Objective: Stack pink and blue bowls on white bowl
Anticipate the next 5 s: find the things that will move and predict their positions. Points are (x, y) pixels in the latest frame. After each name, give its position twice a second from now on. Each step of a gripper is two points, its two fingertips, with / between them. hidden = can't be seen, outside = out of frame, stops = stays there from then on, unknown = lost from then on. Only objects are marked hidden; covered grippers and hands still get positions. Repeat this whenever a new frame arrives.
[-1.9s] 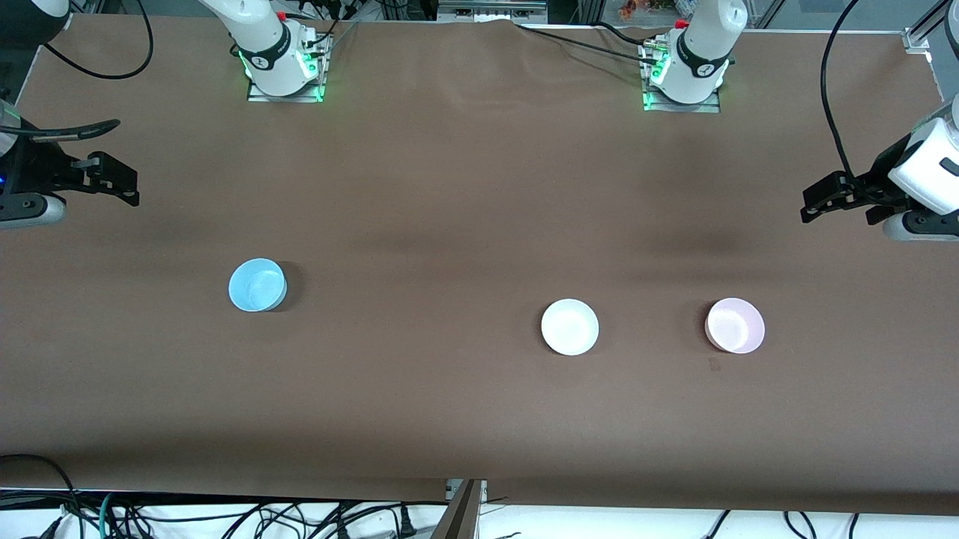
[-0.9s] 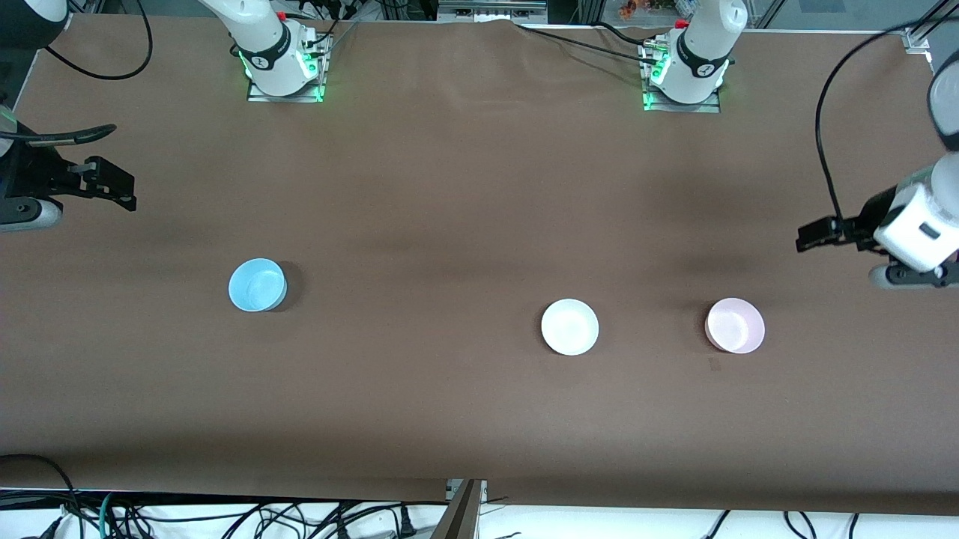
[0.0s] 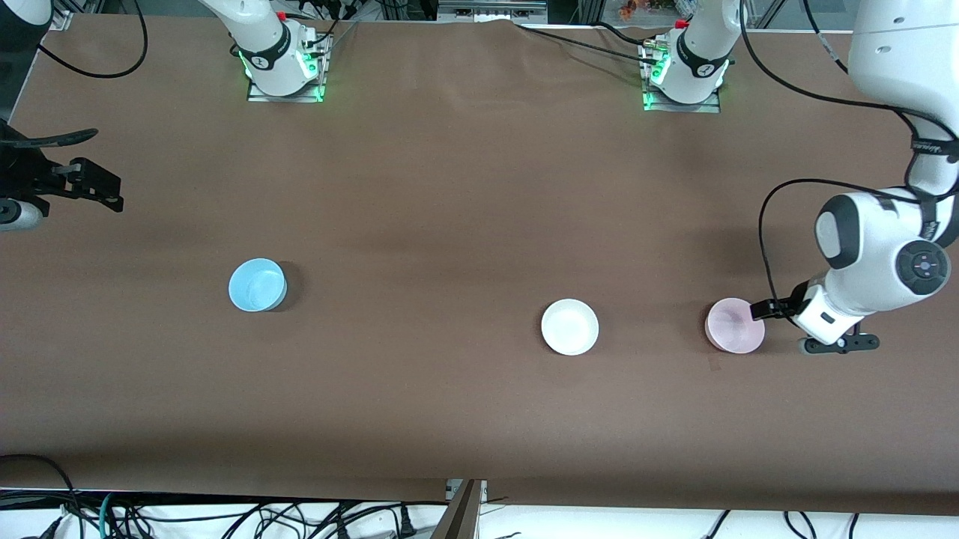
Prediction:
pink bowl: (734, 325) (734, 325) (733, 326) (713, 331) (662, 319) (601, 306) (575, 310) (571, 319) stops
robot's left gripper: (754, 316)/(795, 313) (742, 314)/(779, 313) (743, 318)/(755, 318) (735, 331)/(736, 330) (682, 315)/(683, 314) (617, 298)/(619, 297) (591, 302)/(593, 302) (591, 311)/(592, 311) (590, 314)/(591, 314) (588, 320)/(596, 316) (592, 325)/(613, 315)
robot's right gripper: (50, 210)/(117, 206) (49, 210)/(117, 206) (49, 210)/(117, 206) (49, 211)/(117, 207) (67, 221)/(131, 216) (60, 230)/(123, 225) (108, 264)/(163, 260) (171, 288)/(215, 286) (192, 274)/(230, 275) (205, 276)/(240, 279) (232, 285)/(245, 286)

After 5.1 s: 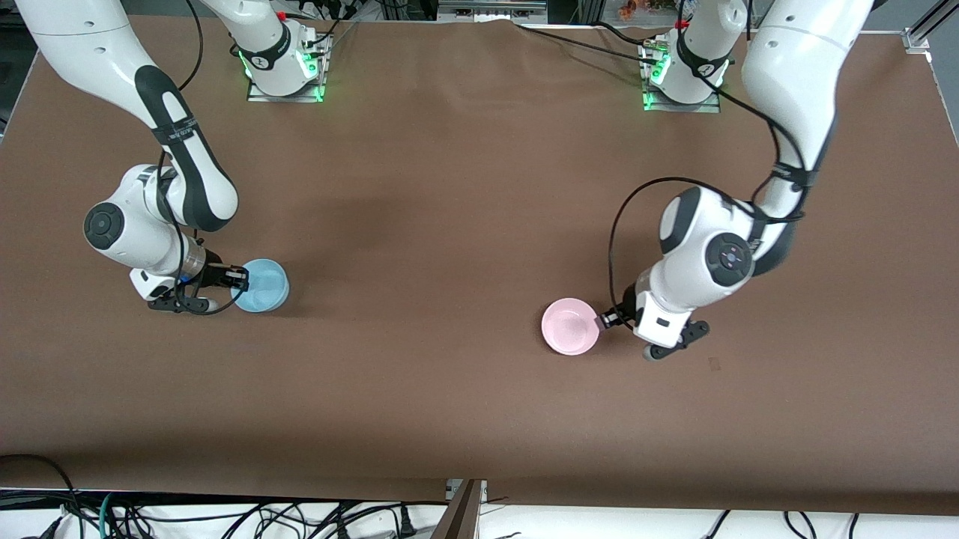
blue bowl: (261, 284) (289, 296) (437, 281) (526, 292) (546, 295) (565, 299) (568, 302) (568, 305) (568, 311) (569, 326) (569, 326)
robot's left gripper: (598, 325)/(619, 314) (691, 334)/(717, 325) (778, 316)/(812, 309) (787, 308)/(825, 301) (811, 271)/(859, 263) (801, 238)/(856, 231) (794, 198)/(853, 194) (789, 193)/(846, 189) (808, 182)/(866, 179) stops
robot's right gripper: (235, 287)/(245, 287) (266, 300)/(267, 300) (414, 279)/(415, 279) (503, 287)/(504, 287) (537, 300)/(538, 300) (545, 299)/(546, 299) (547, 300)/(547, 300) (546, 305)/(547, 305) (545, 306)/(549, 307) (527, 298)/(559, 306) (433, 298)/(477, 302)

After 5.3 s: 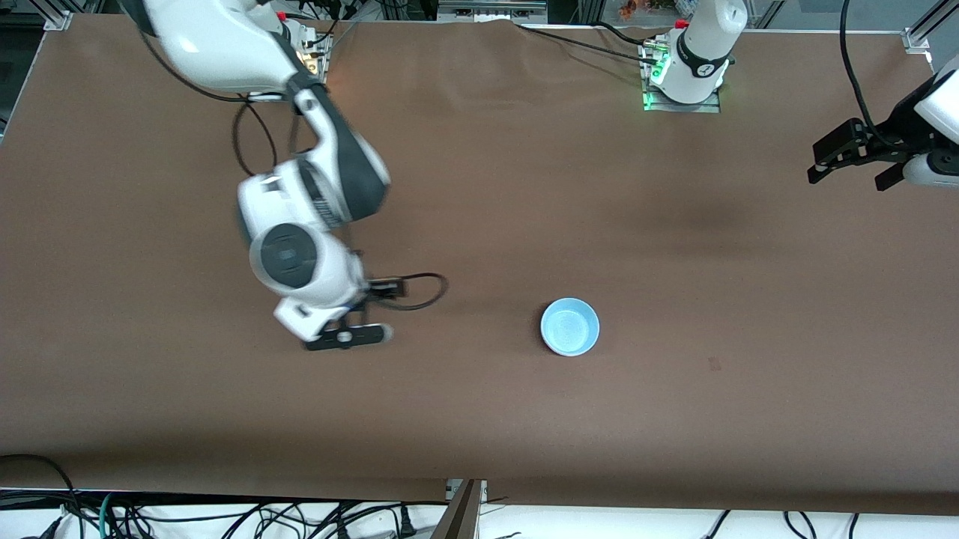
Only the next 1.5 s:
robot's right gripper: (346, 301)/(393, 296) (218, 264)/(271, 259) (104, 180)/(167, 183) (104, 149)/(166, 151)

